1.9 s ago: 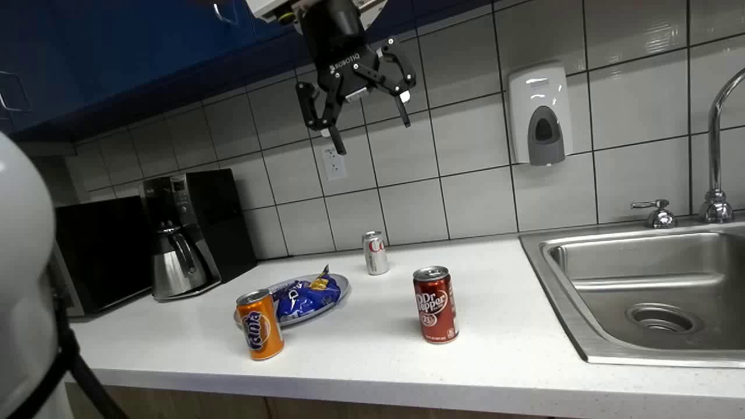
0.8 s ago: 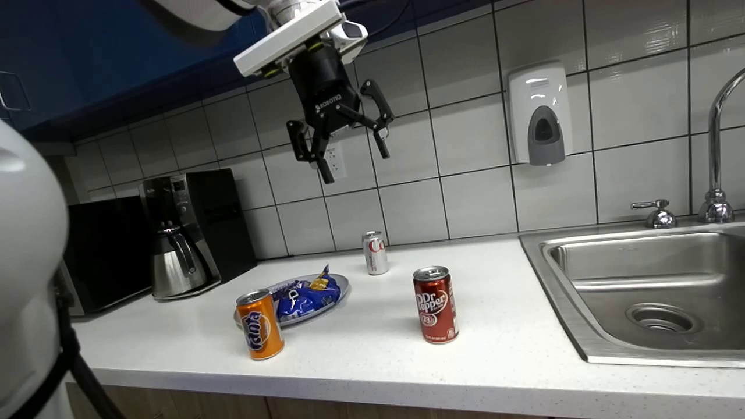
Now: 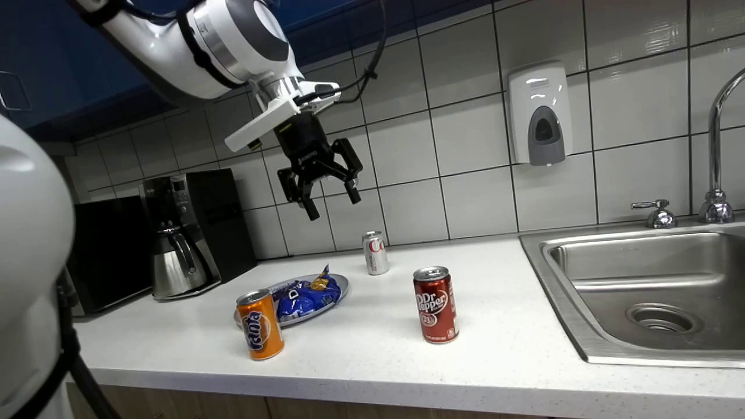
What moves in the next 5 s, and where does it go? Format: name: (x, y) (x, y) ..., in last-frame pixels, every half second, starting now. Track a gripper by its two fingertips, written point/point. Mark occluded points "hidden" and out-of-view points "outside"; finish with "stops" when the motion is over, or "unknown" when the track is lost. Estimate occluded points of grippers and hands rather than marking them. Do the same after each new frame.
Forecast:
blue chip bag: (306, 298) (306, 298) (306, 298) (306, 298) (306, 298) (309, 298) (313, 297) (317, 291) (326, 271) (351, 259) (386, 253)
gripper: (357, 202)/(317, 218) (344, 228)/(312, 238) (338, 250)/(310, 256) (331, 269)/(305, 274) (332, 279)/(308, 283) (332, 283)/(315, 286) (325, 286)/(323, 286) (326, 281)/(326, 281) (332, 256)/(332, 256) (360, 247)/(359, 247) (394, 241)/(394, 241)

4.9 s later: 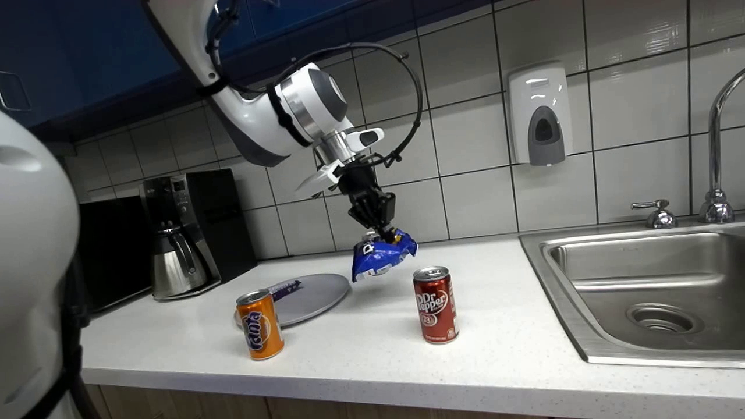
blue chip bag: (383, 254) (405, 249) (410, 257) (415, 265) (419, 273) (425, 282) stops
gripper: (390, 242)/(390, 242) (411, 236)/(411, 236) (418, 238)/(418, 238) (420, 253)/(420, 253) (424, 261)/(424, 261) (433, 263)/(423, 265) (435, 249)/(408, 255) (413, 235)/(382, 243) (379, 237)/(352, 244) (349, 241)/(323, 246) (327, 242)/(302, 247)

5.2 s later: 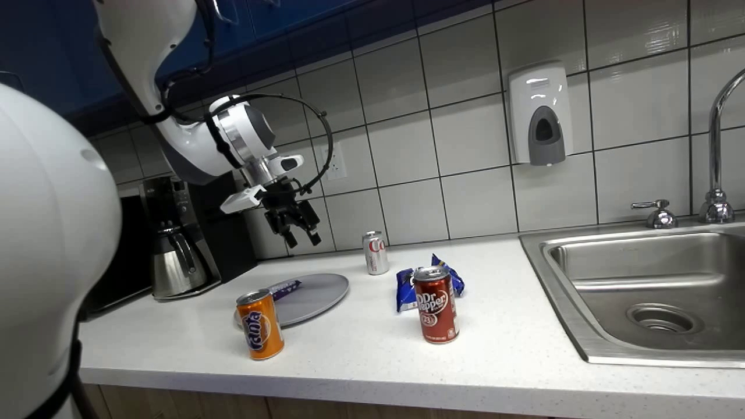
purple wrapped snack bar: (279, 292) (279, 292) (279, 292) (279, 292) (279, 292) (279, 292) (279, 292) (280, 292) (282, 292) (280, 289) (265, 278)
gripper: (317, 242)/(294, 246) (304, 248)/(283, 250) (297, 261)/(278, 260) (285, 264)/(268, 263) (281, 274)/(265, 273) (281, 282)/(265, 280) (285, 286)/(268, 284) (284, 290)/(271, 288) (282, 291)/(278, 291) (280, 287)/(277, 286) (271, 278)/(268, 277)

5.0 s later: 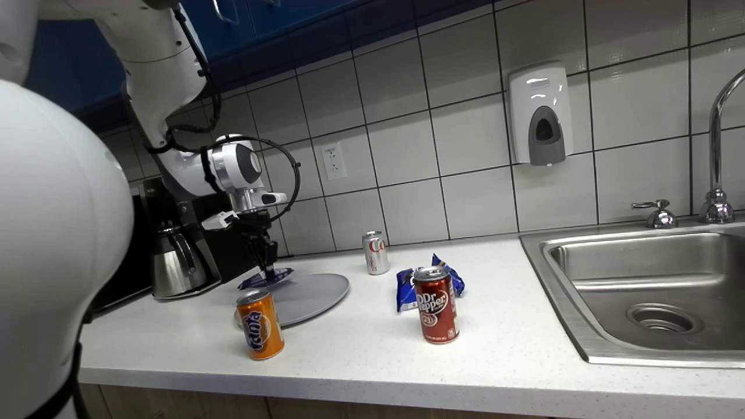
gripper: (271, 278)/(268, 277) (267, 270)/(264, 270) (271, 273)/(267, 273) (271, 275)/(268, 275) (277, 269)/(267, 271) (283, 256)/(261, 260) (281, 248)/(259, 252) (274, 246)/(251, 251) (273, 253)/(249, 259) (283, 259)/(256, 266) (288, 266)/(256, 275)

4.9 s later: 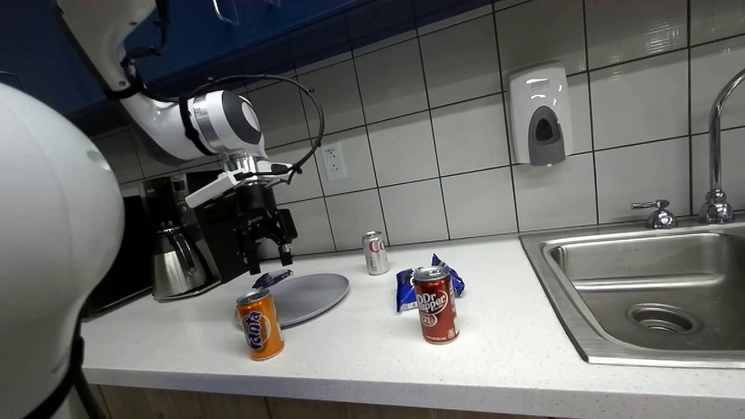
gripper: (288, 264)/(257, 272) (290, 269)/(255, 278) (289, 269)/(255, 278) (288, 270)/(254, 279) (275, 273)/(245, 282) (272, 279)/(244, 288) (273, 288)/(244, 296) (273, 293)/(244, 302) (271, 303)/(242, 308) (267, 308)/(238, 311) (262, 313)/(243, 314)

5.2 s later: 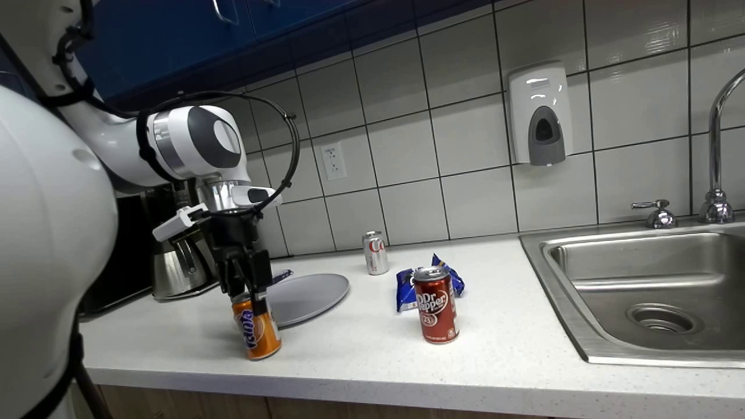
orange Fanta can: (256, 325) (250, 315) (248, 295) (256, 283) (262, 276) (261, 280) stops
gripper: (262, 313)/(243, 314) (255, 304)/(236, 306) (253, 286)/(235, 288) (262, 265)/(244, 268) (270, 266)/(252, 270) (267, 270)/(249, 274) (268, 273)/(250, 277) (272, 266)/(246, 271) (275, 258)/(249, 264) (282, 244)/(256, 250) (303, 236)/(275, 242)

